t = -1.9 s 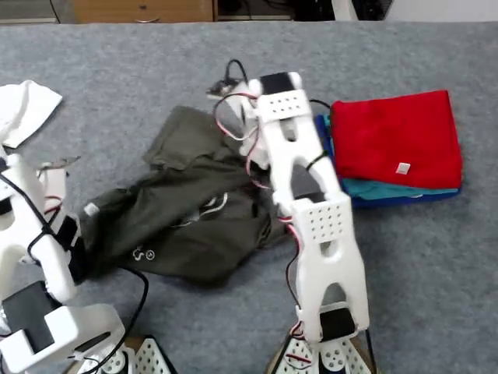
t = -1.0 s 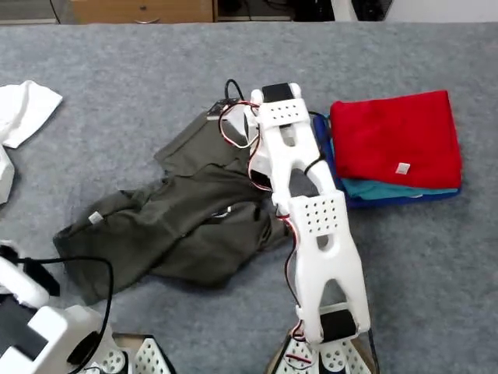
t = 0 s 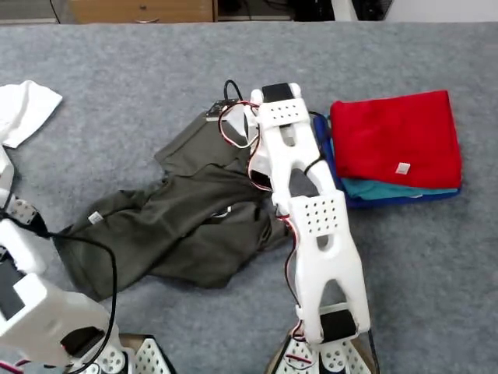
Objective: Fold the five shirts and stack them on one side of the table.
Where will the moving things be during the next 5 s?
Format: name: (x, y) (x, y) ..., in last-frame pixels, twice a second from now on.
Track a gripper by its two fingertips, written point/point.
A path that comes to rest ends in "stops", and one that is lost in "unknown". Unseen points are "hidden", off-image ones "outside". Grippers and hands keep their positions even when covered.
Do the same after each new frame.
dark olive printed T-shirt: (181, 212) (181, 212) (183, 212) (182, 212) (181, 211) (180, 211) (178, 210) (173, 210) (170, 219) (176, 238) (178, 242)
left gripper: (40, 246)/(54, 237) (56, 243)/(68, 230) (74, 245)/(82, 240) (71, 242)/(77, 236) (68, 238)/(72, 232) (63, 242)/(68, 235) (61, 229)/(66, 223) (42, 212)/(47, 206) (18, 232)/(23, 226) (45, 253)/(50, 249) (45, 255)/(50, 250)
right gripper: (269, 199)/(278, 195) (269, 199)/(278, 195) (269, 199)/(278, 195) (269, 199)/(278, 195) (269, 199)/(278, 195) (269, 199)/(278, 195) (269, 199)/(278, 195) (269, 200)/(277, 196) (265, 205)/(274, 201) (273, 228)/(282, 224) (281, 245)/(289, 241)

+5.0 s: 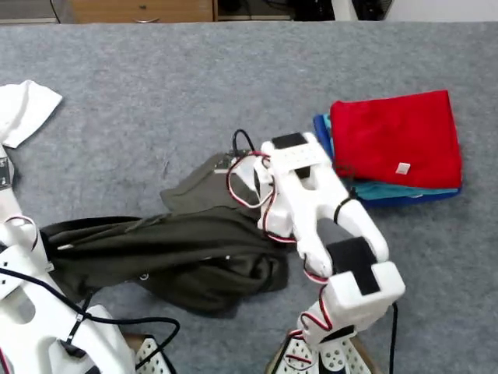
dark olive printed T-shirt: (178, 242) (180, 240) (178, 240) (177, 237) (176, 227) (176, 216) (183, 209) (200, 205) (217, 202) (223, 200) (212, 203)
left gripper: (45, 255)/(50, 250) (44, 253)/(49, 249) (45, 254)/(50, 249) (42, 251)/(47, 247) (32, 241)/(37, 236) (22, 230)/(28, 226) (16, 224)/(22, 220) outside outside outside (10, 221)/(19, 218)
right gripper: (281, 245)/(289, 241) (266, 203)/(281, 196) (230, 177)/(250, 167) (215, 165)/(233, 155) (212, 129)/(227, 122) (210, 94)/(220, 89) (233, 73)/(244, 68) (296, 75)/(313, 66) (358, 77)/(382, 64) (372, 76)/(395, 60) (321, 79)/(333, 65)

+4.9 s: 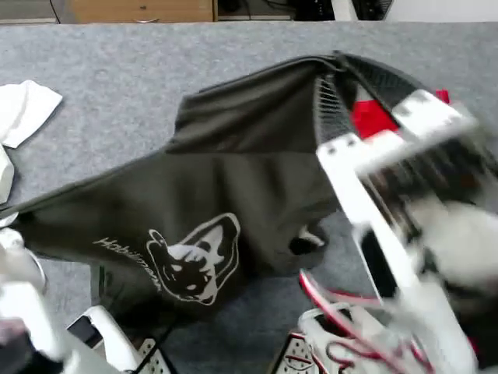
dark olive printed T-shirt: (214, 200) (206, 216) (198, 231) (192, 238) stops
left gripper: (4, 218)/(13, 215) (36, 233)/(44, 230) (67, 248)/(75, 244) (79, 255)/(92, 245) (61, 250)/(80, 236) (61, 248)/(79, 234) (73, 251)/(83, 240) (61, 248)/(75, 244) (65, 257)/(81, 250) (89, 264)/(99, 258) (96, 266)/(103, 261)
right gripper: (325, 72)/(338, 56) (303, 109)/(313, 98) (281, 146)/(288, 141) (270, 159)/(276, 156) stops

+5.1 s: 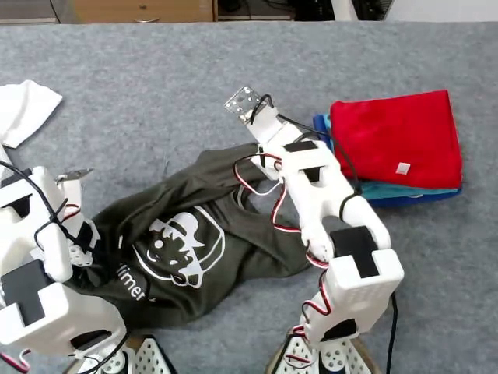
dark olive printed T-shirt: (190, 238) (188, 237) (172, 231) (175, 185) (195, 135) (228, 172) (260, 213) (223, 180) (192, 140) (210, 161) (252, 206)
left gripper: (97, 266)/(103, 262) (81, 259)/(86, 254) (31, 228)/(37, 222) outside outside outside outside outside outside outside (0, 261)/(5, 256)
right gripper: (268, 160)/(274, 156) (268, 160)/(274, 156) (269, 140)/(275, 136) outside outside (406, 16)/(441, 0) (454, 78)/(486, 64) outside outside outside (397, 28)/(430, 6)

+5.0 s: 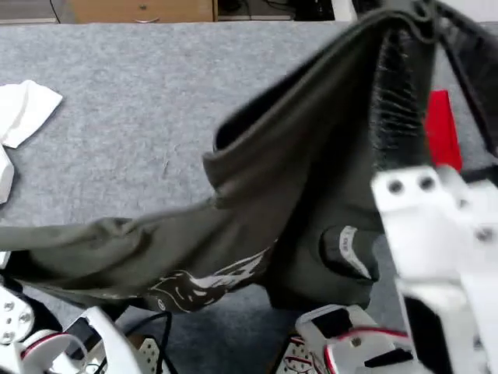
dark olive printed T-shirt: (252, 206) (145, 161) (135, 154) (129, 154) (134, 162) (150, 180) (154, 190) (159, 201) (158, 205) (157, 208) (155, 211)
left gripper: (0, 261)/(5, 256) outside (0, 129)/(4, 125) outside outside (14, 161)/(20, 157) (28, 193)/(34, 189) (42, 224)/(48, 220) (45, 243)/(51, 239) (44, 258)/(50, 254) (46, 271)/(55, 266)
right gripper: (397, 28)/(430, 6) outside (216, 4)/(224, 0) (214, 8)/(222, 3) (211, 18)/(219, 14) (213, 47)/(221, 42) (221, 90)/(229, 86) (229, 134)/(237, 130) (241, 169)/(248, 165) (254, 202)/(261, 198) (261, 226)/(270, 222)

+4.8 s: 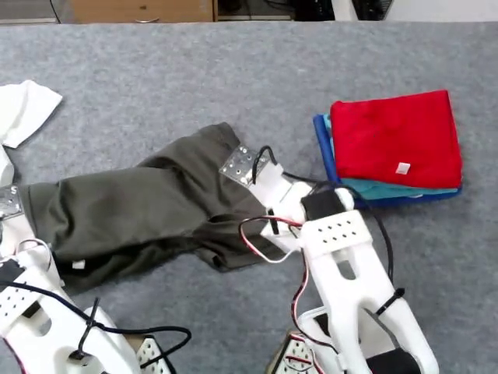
left gripper: (44, 267)/(50, 263) (49, 275)/(64, 270) (53, 284)/(78, 278) (36, 283)/(60, 276) (14, 280)/(34, 273) (13, 268)/(31, 260) (46, 244)/(63, 236) (37, 237)/(49, 231) (27, 230)/(37, 223) (27, 215)/(44, 205) (36, 230)/(50, 221)
right gripper: (262, 222)/(269, 218) (259, 233)/(272, 227) (255, 244)/(276, 235) (254, 226)/(276, 216) (254, 202)/(276, 191) (246, 178)/(266, 167) (224, 156)/(243, 147) (230, 152)/(246, 145) (231, 149)/(246, 141) (218, 138)/(235, 129) (219, 140)/(236, 131)

